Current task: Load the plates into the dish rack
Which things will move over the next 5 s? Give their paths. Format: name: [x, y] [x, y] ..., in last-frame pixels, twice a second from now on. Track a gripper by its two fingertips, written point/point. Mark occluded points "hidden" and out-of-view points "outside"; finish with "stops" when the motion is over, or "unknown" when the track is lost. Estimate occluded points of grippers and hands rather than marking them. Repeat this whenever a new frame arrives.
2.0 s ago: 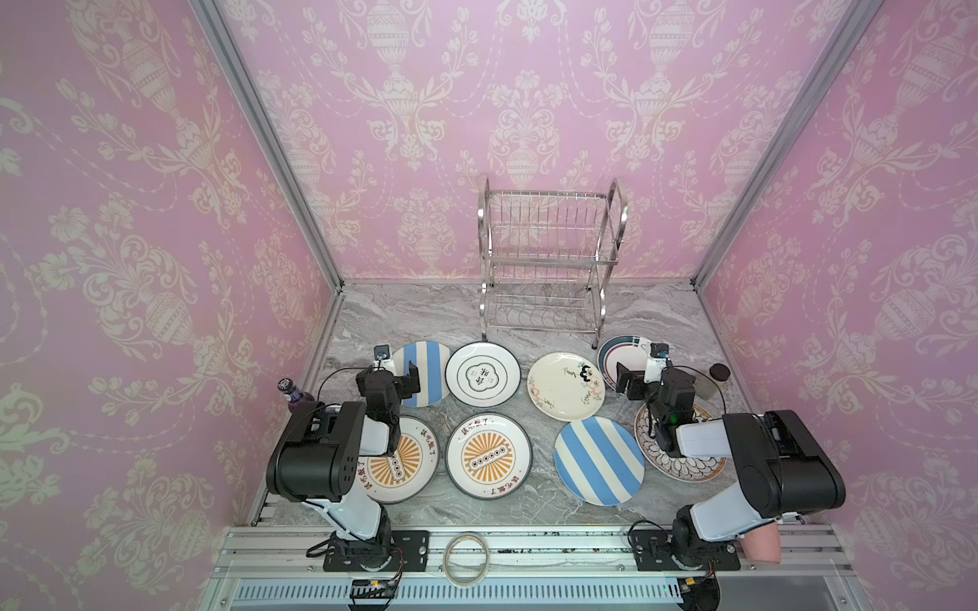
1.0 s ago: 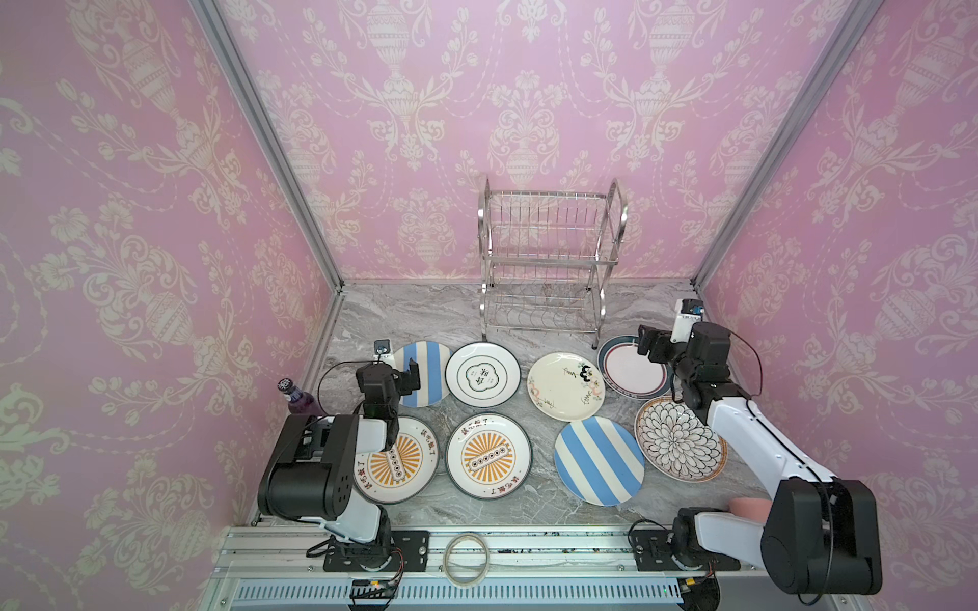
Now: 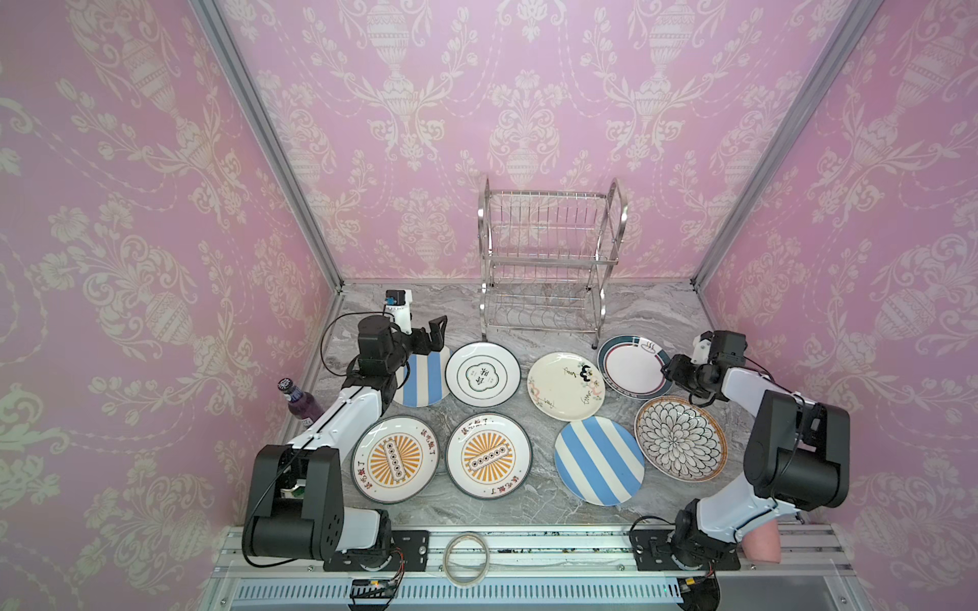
white plate with green and red rim: [636, 367] [636, 367] [636, 367] [634, 364] [633, 362] [633, 362] [633, 362] [630, 361] [632, 357] [646, 357] [657, 356]
robot's left gripper: [412, 316]/[446, 319] [415, 315]/[449, 318] [416, 312]/[450, 316] [416, 314]/[450, 317] [417, 316]/[450, 319] [417, 316]/[450, 319] [416, 314]/[450, 318] [416, 314]/[450, 318] [416, 314]/[450, 317] [420, 287]/[453, 293] [452, 270]/[478, 281]
robot's right gripper: [663, 369]/[679, 379] [661, 369]/[677, 378] [662, 367]/[675, 374] [664, 370]/[669, 373] [673, 369]/[673, 369] [664, 372]/[671, 377] [657, 367]/[665, 372] [658, 367]/[662, 370] [662, 362]/[664, 364] [685, 356]/[687, 357] [701, 342]/[703, 343]

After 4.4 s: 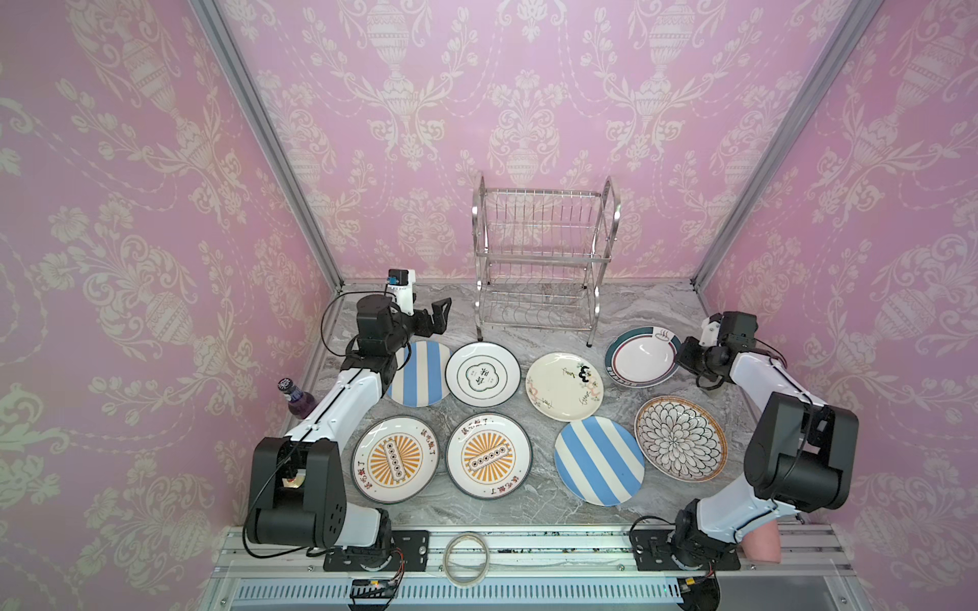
white plate with green and red rim: [643, 357] [654, 356] [664, 355] [674, 336] [683, 313] [654, 263] [616, 206] hidden hidden hidden hidden
robot's left gripper: [416, 295]/[450, 300] [442, 274]/[471, 283] [471, 256]/[495, 270] [483, 262]/[506, 277] [486, 278]/[509, 293] [462, 275]/[491, 286] [451, 307]/[481, 312] [447, 312]/[478, 318] stops
robot's right gripper: [678, 357]/[680, 358] [701, 345]/[702, 345] [703, 351]/[705, 351] [715, 344]/[717, 344] [725, 311]/[727, 312] [714, 231]/[717, 231] [649, 194]/[652, 193] [630, 182]/[632, 182] [620, 191]/[622, 190] stops

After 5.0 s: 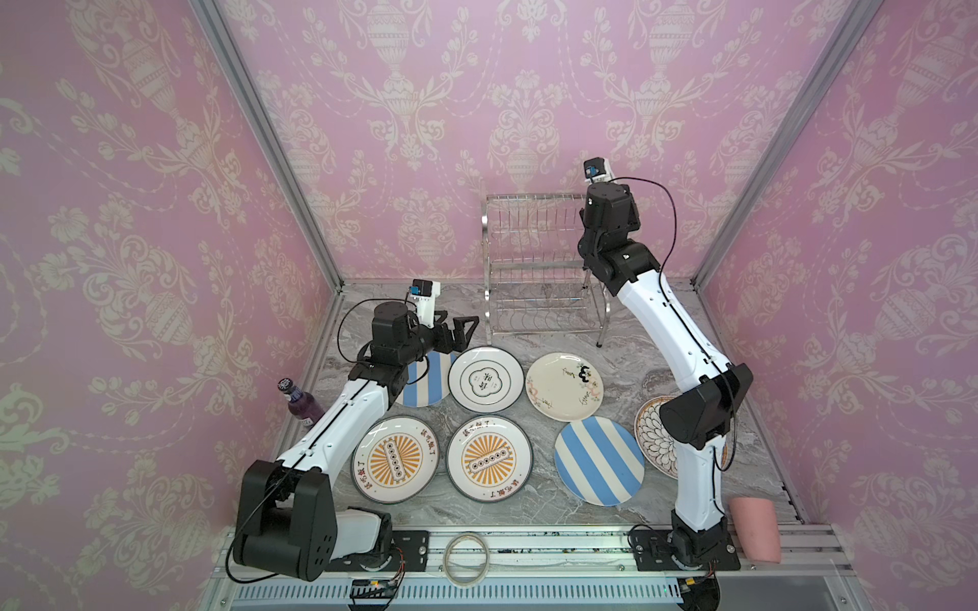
robot's right gripper: [621, 197]/[623, 196] [612, 204]/[625, 201] [615, 201]/[625, 199] [624, 196]/[626, 195] [624, 186]/[625, 186] [616, 183]/[618, 182] [618, 188]/[619, 188] [619, 188]/[620, 188] [618, 193]/[620, 193] [610, 199]/[631, 195] [613, 198]/[652, 190]

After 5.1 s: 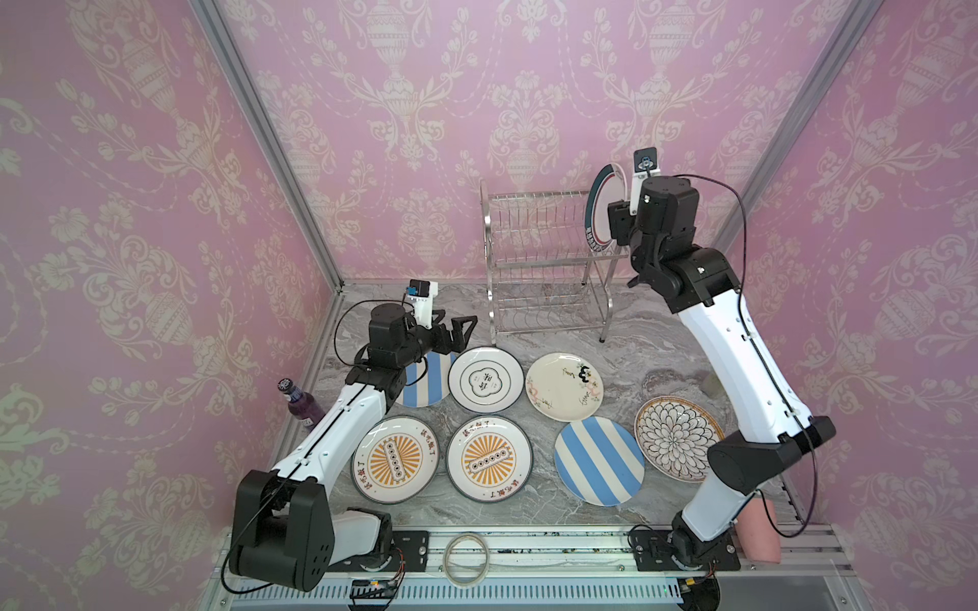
robot's left gripper: [444, 313]/[476, 319] [444, 310]/[476, 316] [466, 339]/[495, 346] [470, 342]/[498, 349] [470, 342]/[498, 349] [470, 343]/[499, 350] [470, 344]/[498, 350] [470, 345]/[498, 352] [470, 346]/[498, 353] [484, 355]/[512, 364] [519, 379]/[548, 388]
robot's right gripper: [626, 204]/[671, 196] [638, 339]/[674, 339] [598, 382]/[622, 385] [592, 387]/[609, 392] [591, 391]/[606, 397] [586, 386]/[597, 392] [588, 386]/[595, 390] [590, 387]/[593, 389] [592, 388]/[594, 389] [604, 387]/[605, 388] [602, 387]/[603, 388]

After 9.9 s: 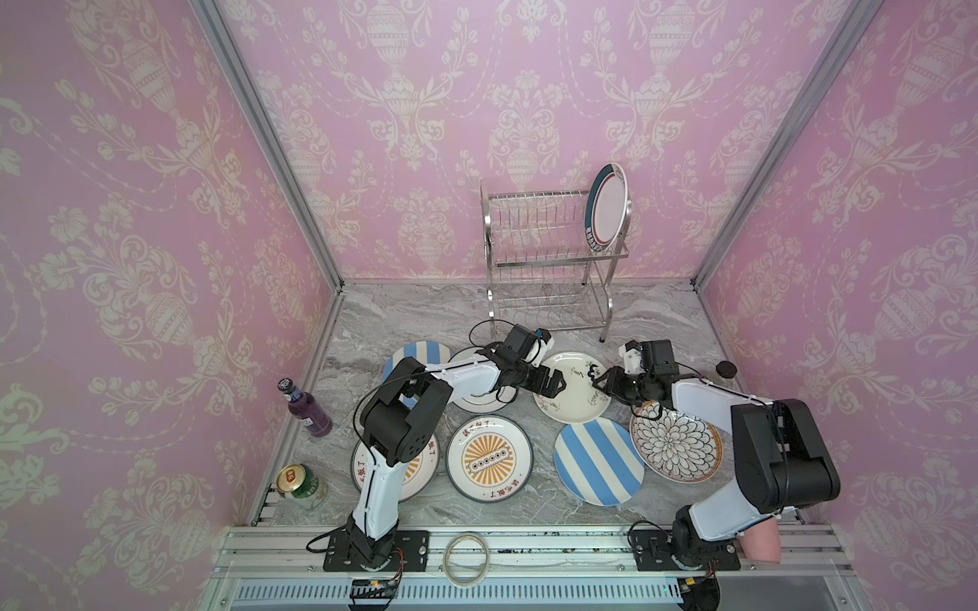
cream plate with floral print: [573, 386] [573, 385] [586, 386] [596, 364] [598, 308] [600, 241] [599, 211] [595, 204] stops
robot's left gripper: [536, 376]/[565, 387] [536, 376]/[565, 386] [542, 374]/[570, 385] [525, 319]/[558, 334] [442, 308]/[481, 319] [431, 313]/[469, 321] stops
robot's right gripper: [592, 384]/[601, 388] [590, 376]/[594, 379] [602, 375]/[604, 376] [618, 350]/[623, 350] [623, 288]/[628, 287] [622, 212]/[628, 211] [611, 190]/[617, 189] [606, 187]/[611, 186] [609, 173]/[614, 172] [613, 174]/[616, 173] [615, 160]/[618, 159]

